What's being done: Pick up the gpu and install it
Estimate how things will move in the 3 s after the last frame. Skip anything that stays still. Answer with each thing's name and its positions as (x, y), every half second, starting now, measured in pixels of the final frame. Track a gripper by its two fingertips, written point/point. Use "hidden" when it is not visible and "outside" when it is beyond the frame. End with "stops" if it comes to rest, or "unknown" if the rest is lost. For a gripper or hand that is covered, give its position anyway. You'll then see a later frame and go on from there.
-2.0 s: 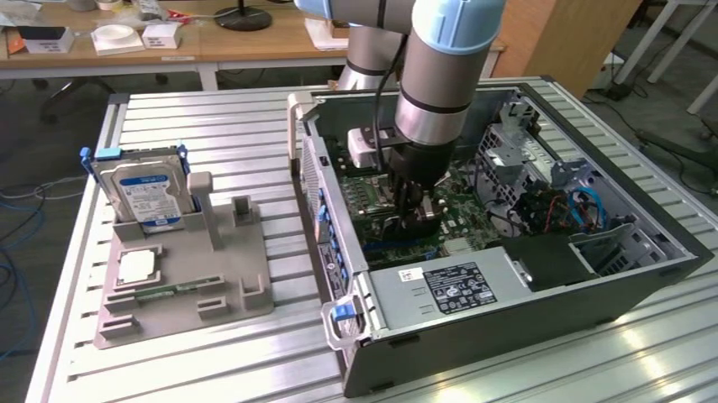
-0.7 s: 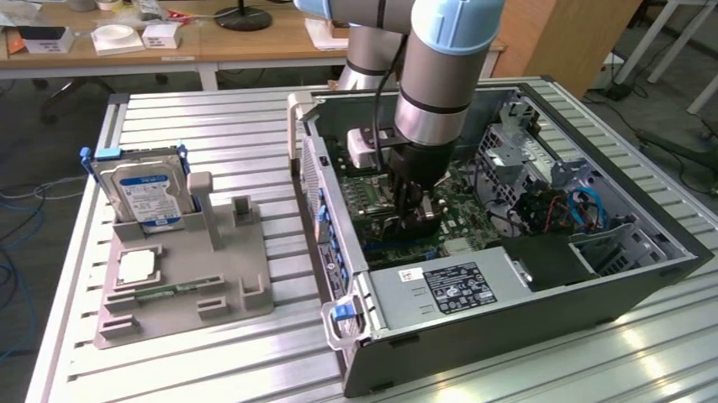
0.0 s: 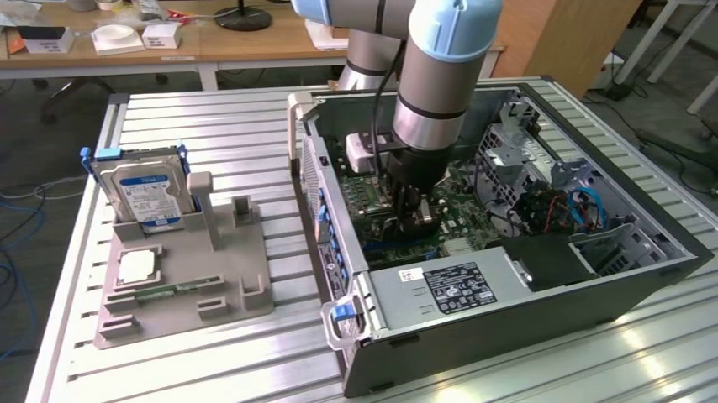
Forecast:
gripper: (397, 229)/(400, 238) (396, 229)/(400, 238) (396, 229)/(400, 238) (397, 229)/(400, 237) (396, 224)/(402, 237) (398, 219)/(403, 232) (401, 213)/(406, 226)

